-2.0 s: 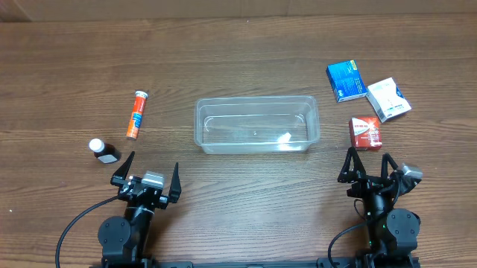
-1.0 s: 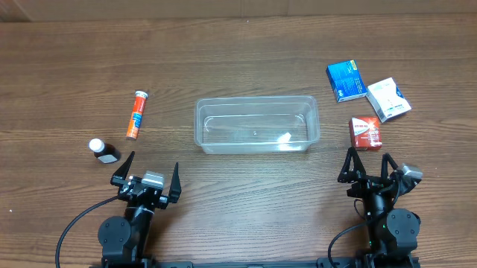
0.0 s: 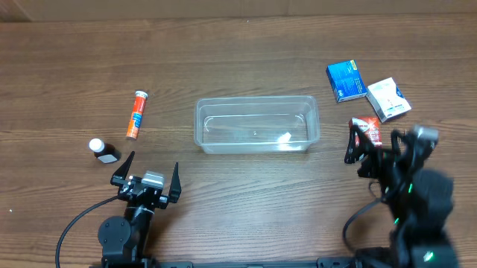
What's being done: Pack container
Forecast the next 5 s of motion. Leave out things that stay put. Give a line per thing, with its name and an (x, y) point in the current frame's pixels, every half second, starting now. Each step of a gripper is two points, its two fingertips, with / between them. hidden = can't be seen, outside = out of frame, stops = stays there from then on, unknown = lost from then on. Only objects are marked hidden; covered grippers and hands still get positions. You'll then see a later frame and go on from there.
blue box: (347, 80) (347, 80) (347, 80) (347, 80) (347, 80) (347, 80) (347, 80) (344, 81) (340, 80) (342, 78) (346, 71)
robot's right gripper: (353, 127)/(390, 132) (331, 62)/(370, 53) (338, 61)/(373, 52) (336, 54)/(371, 48) (333, 60)/(365, 57) (329, 75)/(359, 73) (335, 75)/(365, 73) (328, 89)/(356, 86) (321, 88)/(351, 88) (326, 83)/(356, 85) (331, 88)/(356, 89)

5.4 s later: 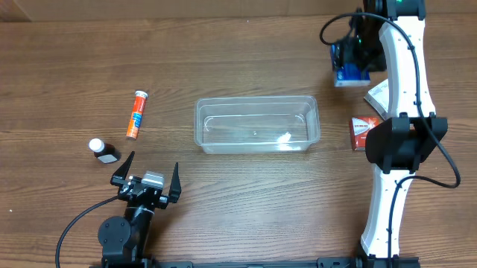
blue box: (350, 65) (320, 92) (299, 111) (294, 117) (293, 123) (295, 124) (294, 126) (294, 128) (294, 129) stops
robot's right gripper: (334, 69)/(361, 71) (284, 62)/(315, 60) (287, 108)/(317, 109) (283, 117)/(314, 115) (281, 125)/(309, 124) (281, 125)/(312, 125) (284, 131)/(316, 131) (293, 133)/(302, 133) (289, 143)/(297, 143) (284, 146)/(292, 146) (287, 122)/(295, 122)

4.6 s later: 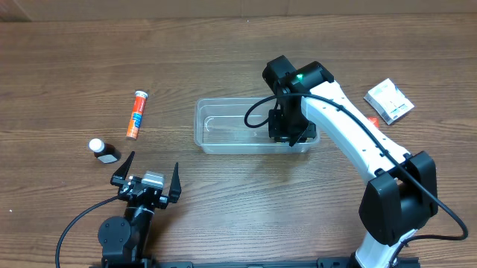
robot's right gripper: (282, 143)/(290, 143) (291, 120)/(299, 120) (287, 93)/(316, 92) (386, 53)/(429, 50) (377, 92)/(410, 90) (373, 96)/(404, 91) (372, 102)/(402, 98) (369, 99)/(399, 102) (370, 102)/(400, 99) (365, 107)/(393, 104) (369, 107)/(391, 108)

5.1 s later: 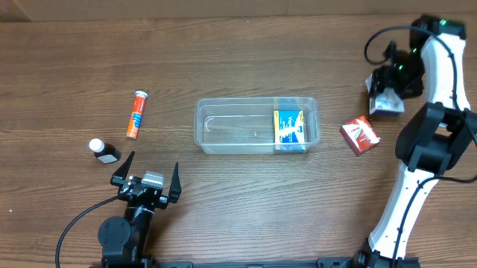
white box: (385, 95) (385, 44) (304, 106) (296, 123) stops
robot's right gripper: (370, 97)/(394, 98) (368, 43)/(397, 46) (286, 107)/(314, 106) (282, 123)/(308, 122) (282, 123)/(311, 123) (340, 101)/(380, 102) (349, 136)/(383, 135) (346, 140)/(377, 133) (344, 142)/(374, 135) (345, 137)/(377, 141) (337, 119)/(365, 134)

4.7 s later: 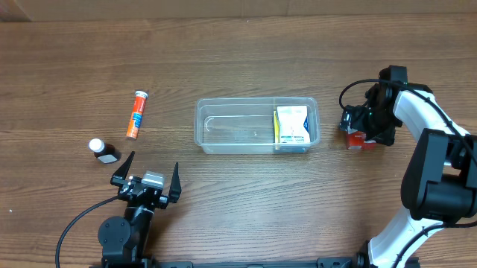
red box: (361, 133) (356, 131) (358, 132) (347, 113) (329, 81) (291, 105) (261, 124) (258, 124) (257, 126) stops
robot's right gripper: (338, 128)/(369, 139) (340, 126)/(371, 132) (346, 134)/(367, 135) (349, 128)/(369, 131) (317, 82)/(336, 84) (250, 113)/(273, 110) (249, 124)/(270, 124) (247, 125)/(268, 125) (246, 128)/(267, 128) (244, 129)/(269, 129) (251, 92)/(288, 91)

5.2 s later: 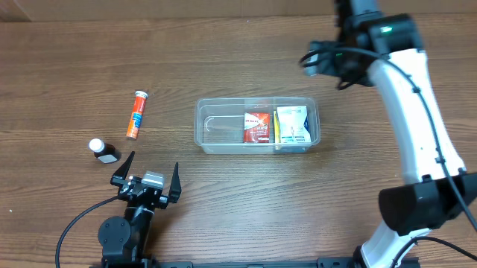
orange tube with white cap: (136, 115) (136, 115) (136, 115) (136, 115) (139, 115) (150, 118) (149, 118) (159, 110) (200, 81) hidden hidden
robot's left gripper: (134, 155)/(175, 165) (134, 155)/(175, 165) (96, 129)/(141, 128) (117, 93)/(148, 91) (132, 104)/(161, 105) (137, 114)/(150, 115) (145, 117)/(154, 117) (147, 117)/(153, 118) (223, 93)/(226, 102) (244, 129)/(245, 136) (251, 127)/(252, 151)
robot's right gripper: (309, 68)/(349, 76) (381, 63)/(419, 82) stops

